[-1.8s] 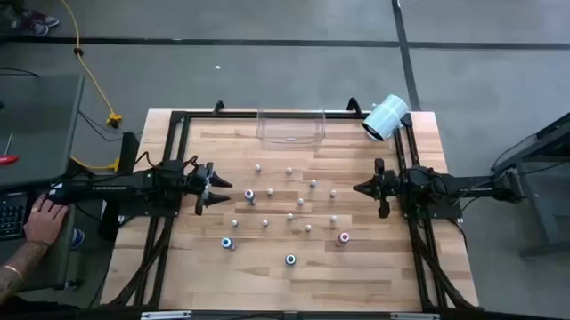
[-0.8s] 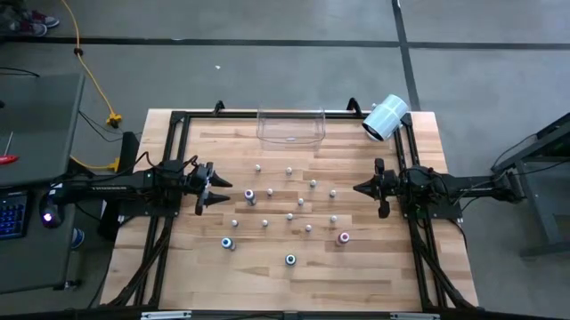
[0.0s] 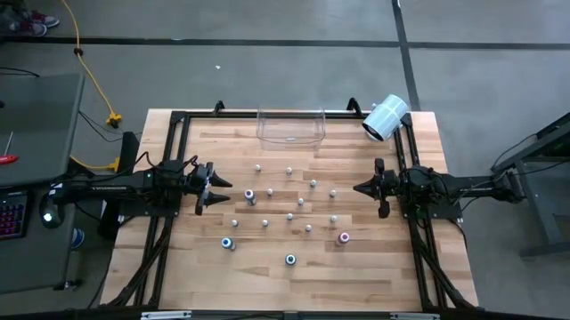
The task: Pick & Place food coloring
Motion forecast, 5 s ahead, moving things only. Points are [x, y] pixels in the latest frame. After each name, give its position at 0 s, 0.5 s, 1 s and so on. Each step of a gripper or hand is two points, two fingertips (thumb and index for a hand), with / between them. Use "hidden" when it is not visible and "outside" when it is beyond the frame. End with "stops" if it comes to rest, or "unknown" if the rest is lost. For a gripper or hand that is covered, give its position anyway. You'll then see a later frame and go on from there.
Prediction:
right gripper: [353, 187]/[353, 188] [353, 187]/[353, 188] [353, 187]/[353, 188] [353, 187]/[353, 188] [354, 182]/[354, 184] [359, 170]/[359, 172] [361, 163]/[361, 165] [359, 166]/[359, 168] [349, 178]/[349, 180] [336, 178]/[336, 181] [334, 184]/[334, 186]

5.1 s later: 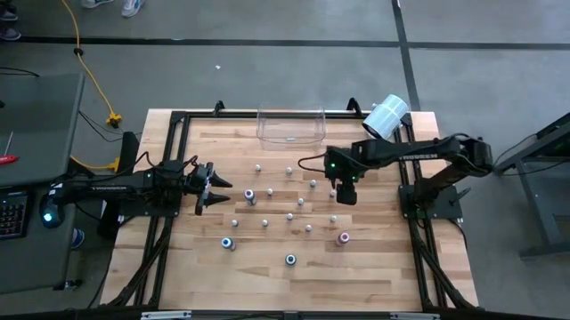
small white-capped food coloring bottle: [332, 194] [332, 194] [332, 194] [332, 194] [332, 194] [332, 194] [332, 194] [332, 194] [332, 194] [332, 191] [328, 175]
right gripper: [334, 186]/[334, 188] [336, 186]/[337, 196] [334, 186]/[334, 197] [332, 187]/[333, 198] [331, 188]/[332, 198] [331, 189]/[332, 198] [331, 190]/[332, 196] [331, 190]/[332, 196] [331, 190]/[332, 196] [331, 187]/[331, 193] [328, 172]/[327, 178]

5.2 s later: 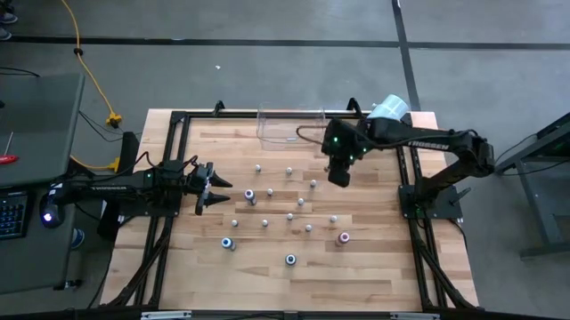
small white-capped food coloring bottle: [327, 169] hidden hidden hidden hidden hidden hidden hidden hidden hidden [307, 140]
right gripper: [327, 165]/[325, 172] [312, 142]/[309, 148] [296, 127]/[292, 132] [299, 129]/[295, 134] [302, 131]/[299, 135] [305, 132]/[301, 138] [308, 134]/[303, 140] [310, 135]/[303, 142] [308, 132]/[302, 139] [307, 130]/[302, 138] [310, 150]/[309, 160]

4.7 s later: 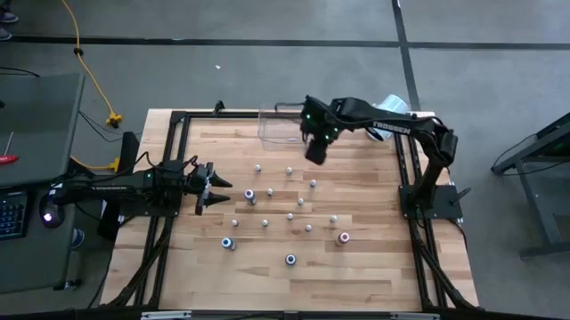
right gripper: [307, 136]/[305, 145] [311, 160]/[312, 170] [313, 173]/[316, 183] [313, 178]/[316, 188] [312, 179]/[314, 188] [312, 179]/[314, 188] [312, 180]/[313, 188] [312, 181]/[313, 187] [312, 181]/[313, 187] [312, 180]/[313, 186] [307, 163]/[307, 169]

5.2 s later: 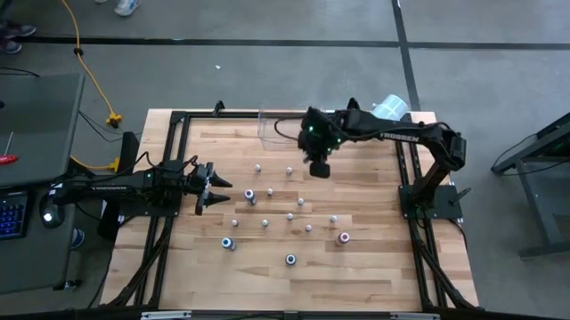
right gripper: [305, 156]/[305, 163] [296, 136]/[293, 141] [293, 124]/[289, 129] [299, 127]/[295, 131] [305, 129]/[301, 134] [309, 131]/[305, 135] [309, 130]/[305, 136] [310, 129]/[304, 136] [300, 122]/[294, 129] [289, 126]/[285, 134] [283, 142]/[283, 151]
hand on the right: outside outside [307, 313]/[315, 309] [308, 305]/[316, 302] [308, 296]/[316, 295] [308, 290]/[316, 289] [309, 290]/[317, 289] [309, 291]/[317, 290] [304, 303]/[311, 301] [298, 318]/[305, 316] outside

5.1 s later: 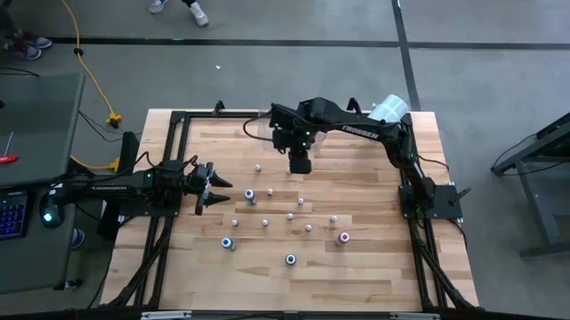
right gripper: [282, 145]/[282, 155] [285, 159]/[289, 168] [287, 164]/[290, 172] [290, 164]/[292, 173] [291, 165]/[292, 174] stops

